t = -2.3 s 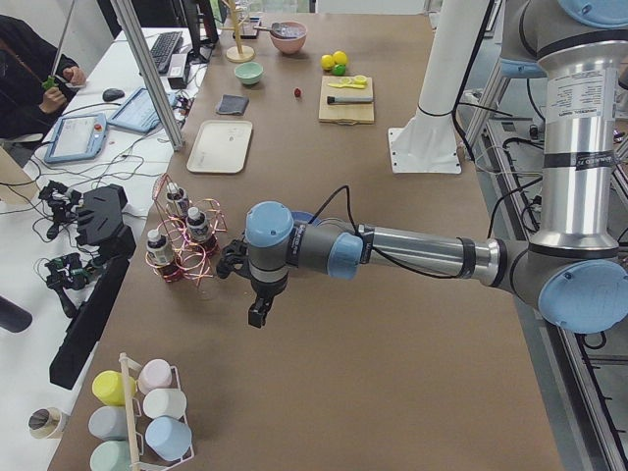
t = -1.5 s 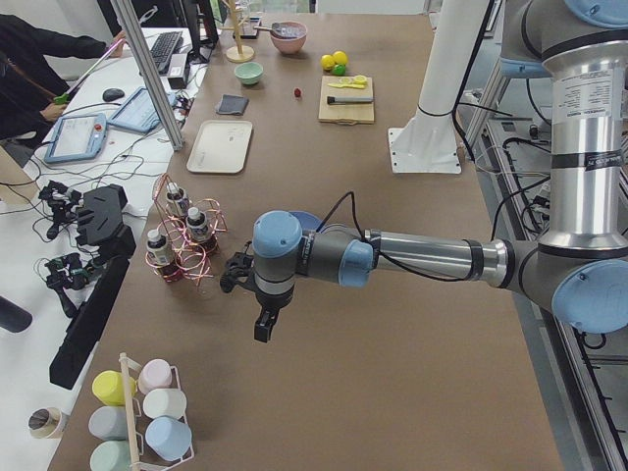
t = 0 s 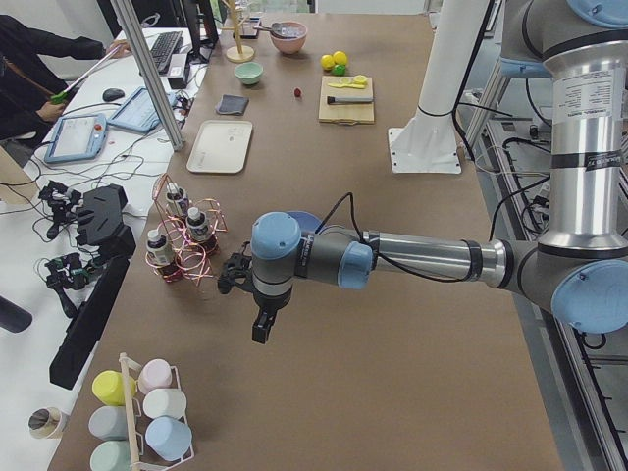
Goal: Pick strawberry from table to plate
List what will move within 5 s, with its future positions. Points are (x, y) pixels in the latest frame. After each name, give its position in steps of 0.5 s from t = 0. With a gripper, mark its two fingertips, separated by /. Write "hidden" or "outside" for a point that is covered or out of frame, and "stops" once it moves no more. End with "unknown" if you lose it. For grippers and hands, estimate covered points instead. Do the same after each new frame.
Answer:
robot's left gripper: (263, 338)/(277, 305) (261, 339)/(275, 306) (258, 338)/(273, 305) (257, 337)/(272, 304) (255, 313)/(267, 280) (271, 264)/(282, 236) (287, 261)/(296, 236) (289, 275)/(298, 250) (290, 282)/(299, 258) (291, 275)/(296, 262) (292, 272)/(296, 261)
robot's right gripper: (311, 6)/outside (310, 6)/outside (309, 5)/outside (309, 5)/outside (308, 6)/outside (306, 5)/outside (306, 11)/(308, 5) (301, 28)/(305, 22) (301, 40)/(304, 33) (300, 44)/(304, 37) (300, 45)/(304, 38)

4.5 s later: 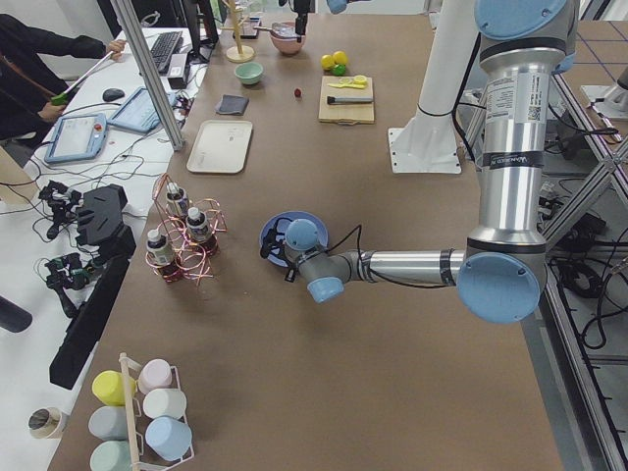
blue plate: (293, 238) (293, 238) (303, 224) (302, 197) (299, 171) (301, 161) (305, 152) (313, 148) (321, 144) stops
robot's left gripper: (292, 275)/(296, 262) (292, 272)/(296, 261) (295, 254)/(295, 252) (292, 219)/(292, 218) (292, 196)/(292, 195) (298, 180)/(298, 179) (300, 176)/(300, 175) (307, 175)/(307, 174) (320, 169)/(320, 168) (324, 163)/(324, 162) (306, 173)/(305, 157)
robot's right gripper: (300, 44)/(304, 37) (300, 45)/(304, 38) (301, 50)/(305, 43) (296, 60)/(299, 52) (294, 81)/(298, 71) (297, 94)/(299, 83) (297, 98)/(300, 88) (298, 97)/(299, 93) (296, 94)/(297, 90) (294, 94)/(295, 91) (304, 101)/(305, 98)

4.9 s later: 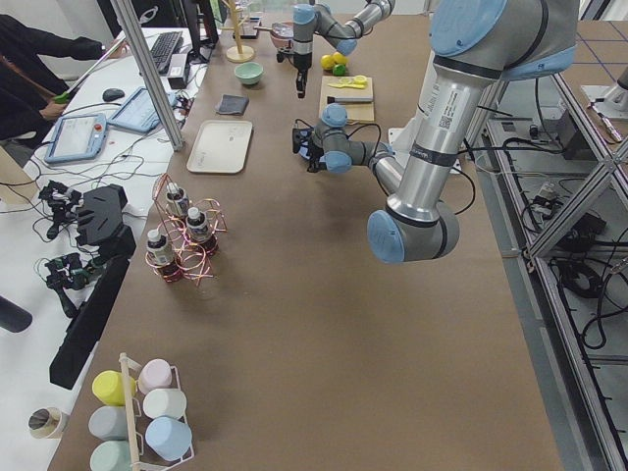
robot's left gripper: (308, 171)/(308, 159) (288, 177)/(291, 157) (271, 196)/(277, 175) (269, 219)/(276, 197) (269, 236)/(278, 213) (270, 240)/(279, 216) (274, 254)/(284, 229) (254, 290)/(269, 265) (238, 320)/(258, 292) (252, 329)/(269, 298) (252, 336)/(268, 304)
robot's right gripper: (302, 100)/(303, 97) (319, 115)/(320, 112) (328, 131)/(329, 127) (324, 141)/(325, 136) (321, 148)/(322, 143) (318, 135)/(322, 123) (306, 83)/(309, 72) (305, 41)/(303, 30) (310, 10)/(309, 1) (314, 2)/outside (314, 3)/outside

